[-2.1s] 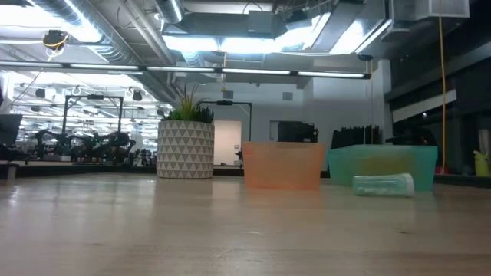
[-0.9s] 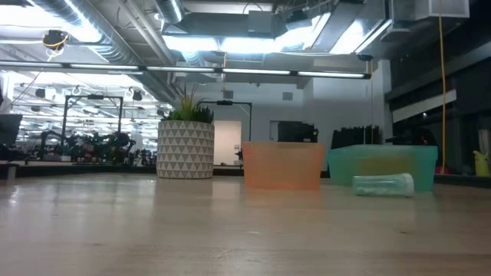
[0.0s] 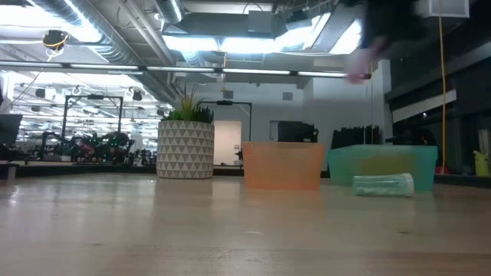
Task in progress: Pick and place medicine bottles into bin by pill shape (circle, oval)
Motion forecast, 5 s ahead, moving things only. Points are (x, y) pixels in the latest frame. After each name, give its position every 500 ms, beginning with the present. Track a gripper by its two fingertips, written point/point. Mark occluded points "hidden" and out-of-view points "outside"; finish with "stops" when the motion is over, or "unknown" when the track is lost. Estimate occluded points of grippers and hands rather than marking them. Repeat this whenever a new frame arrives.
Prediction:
pink medicine bottle: (365, 61) (291, 76) (287, 112) (290, 131) (288, 142) hidden hidden hidden hidden hidden hidden
robot's right gripper: (366, 48)/(372, 58) (290, 69)/(295, 77) (279, 110)/(285, 114) (292, 130)/(297, 132) (288, 135)/(293, 137) (286, 154)/(290, 154) (285, 158)/(289, 158) (285, 159)/(289, 159) (283, 159)/(290, 158) (288, 159)/(295, 158) (302, 114)/(308, 116)

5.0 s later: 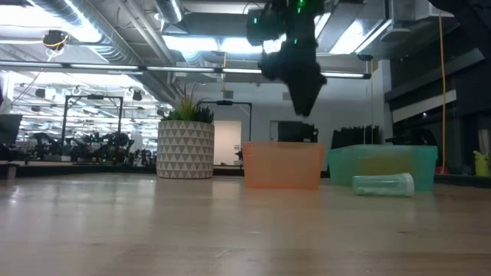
robot's right gripper: (302, 114)/(308, 116) (359, 65)/(358, 72) (431, 69)/(419, 84) (432, 161)/(425, 164) (433, 190)/(422, 189) (438, 194)/(421, 191) (433, 195)/(420, 196) (431, 192)/(414, 191) (417, 189)/(408, 193) (414, 180)/(393, 181) (412, 181)/(396, 181)

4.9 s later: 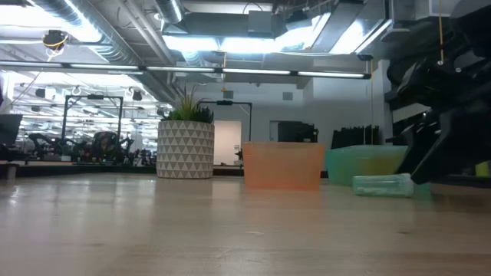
green medicine bottle: (384, 185) (384, 185) (383, 185) (377, 176) (324, 74) (393, 96) (471, 140) (489, 164) (487, 172) (485, 173) (483, 173)
robot's right gripper: (415, 181)/(397, 182) (410, 191)/(396, 190) (406, 187)/(392, 186) (399, 178)/(391, 180) (343, 76)/(335, 75) (377, 73)/(372, 81) outside outside outside outside outside/(486, 160)

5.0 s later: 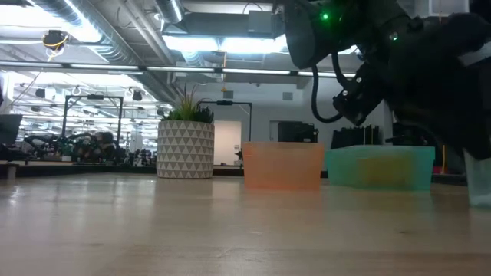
robot's right gripper: outside/(486, 160) (468, 167)/(459, 167) (412, 150)/(408, 148) (396, 76)/(392, 78) outside/(486, 62) (429, 91)/(434, 91) (339, 108)/(346, 110) (346, 145)/(354, 145) (357, 151)/(365, 150) (361, 152)/(369, 151) (356, 151)/(364, 151)

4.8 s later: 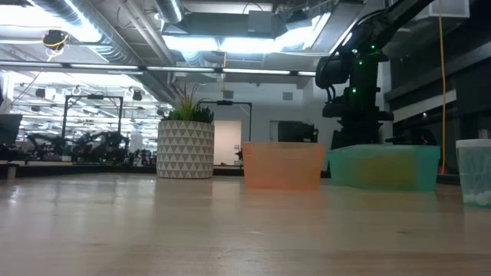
robot's left gripper: outside outside outside outside (223, 4)/outside outside outside outside outside outside outside
robot's right gripper: (357, 151)/(364, 151) (352, 151)/(359, 151) (343, 138)/(350, 139) (389, 62)/(394, 69) (489, 52)/(487, 65) outside outside outside stops

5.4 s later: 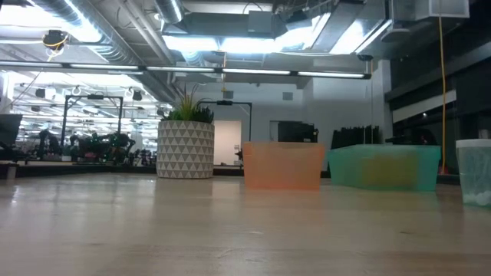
yellow medicine bottle: hidden hidden (420, 173) (343, 170) (305, 169) (298, 169) stops
robot's right gripper: outside outside (472, 206)/(448, 210) (353, 191)/(351, 195) (302, 188)/(306, 189) (367, 136)/(368, 147) outside outside outside outside outside

